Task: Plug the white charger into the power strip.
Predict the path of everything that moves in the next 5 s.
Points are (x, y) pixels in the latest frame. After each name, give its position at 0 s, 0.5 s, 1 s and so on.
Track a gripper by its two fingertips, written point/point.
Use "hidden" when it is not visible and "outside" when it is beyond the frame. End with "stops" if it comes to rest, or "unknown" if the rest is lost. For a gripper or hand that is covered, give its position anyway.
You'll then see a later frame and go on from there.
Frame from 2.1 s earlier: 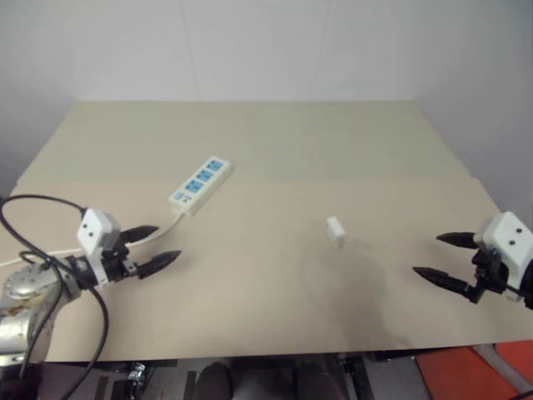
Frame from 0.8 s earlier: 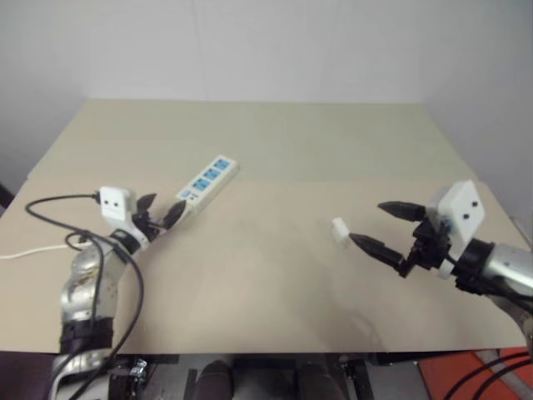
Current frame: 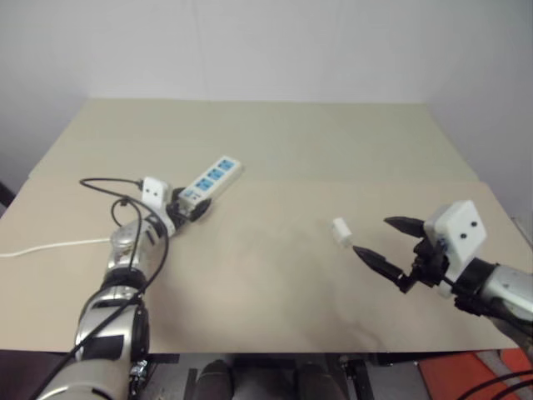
white power strip with blue sockets: (211, 183) (213, 184) (244, 204) (263, 243) (269, 259) (269, 262) (269, 262) (267, 262) (264, 261) (265, 265) (266, 270)
white charger: (341, 232) (343, 232) (341, 232) (343, 232) (342, 232) (341, 232) (342, 231) (340, 223) (319, 187) (285, 211) (256, 240)
left gripper: (185, 188)/(212, 198) (188, 190)/(212, 199) (216, 202)/(234, 219) (232, 232)/(241, 258) (237, 246)/(242, 275) (237, 248)/(242, 278) (236, 248)/(241, 278) (235, 247)/(240, 278) (232, 247)/(237, 277) (234, 251)/(238, 282) (235, 254)/(239, 286)
right gripper: (383, 219)/(352, 247) (388, 217)/(356, 244) (385, 203)/(354, 229) (359, 201)/(342, 213) (341, 205)/(332, 215) (329, 209)/(319, 221) (335, 213)/(326, 225) (331, 208)/(328, 222) (313, 181)/(306, 188) (280, 203)/(273, 214) (252, 232)/(246, 246)

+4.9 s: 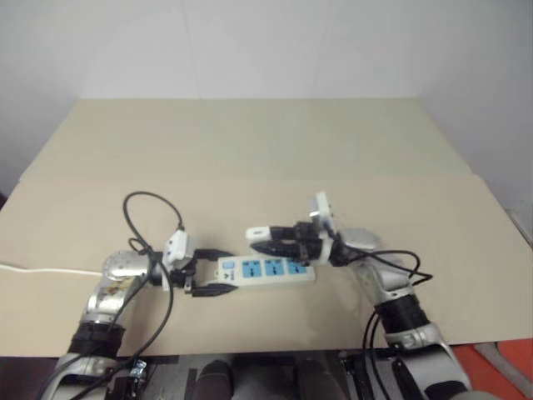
white charger: (259, 240) (245, 238) (240, 248) (243, 250) (245, 251) (251, 251) (257, 251) (253, 252) stops
right gripper: (255, 233)/(249, 246) (242, 231)/(236, 244) (236, 240)/(231, 252) (240, 242)/(235, 255) (242, 242)/(236, 256) (248, 243)/(243, 256) (252, 243)/(247, 257) (249, 245)/(245, 259) (248, 245)/(243, 260) (252, 242)/(247, 261) (270, 231)/(266, 262)

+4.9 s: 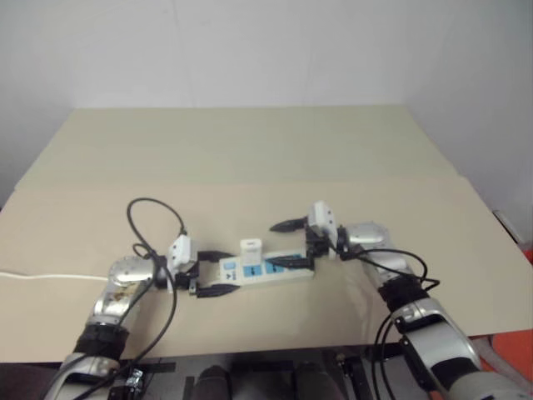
left gripper: (236, 256)/(241, 287) (235, 256)/(240, 288) (236, 255)/(241, 287) (236, 255)/(242, 287) (236, 256)/(242, 288) (236, 256)/(242, 288) (235, 256)/(241, 288) (236, 256)/(241, 288) (238, 255)/(243, 291) (214, 248)/(215, 287) (167, 247)/(164, 288)
right gripper: (269, 229)/(264, 260) (273, 241)/(272, 268) (251, 235)/(248, 264) (250, 240)/(247, 257) (251, 243)/(248, 257) (252, 245)/(250, 261) (250, 246)/(249, 262) (248, 240)/(248, 270) (271, 228)/(271, 262) (318, 221)/(315, 257) (366, 224)/(359, 260)

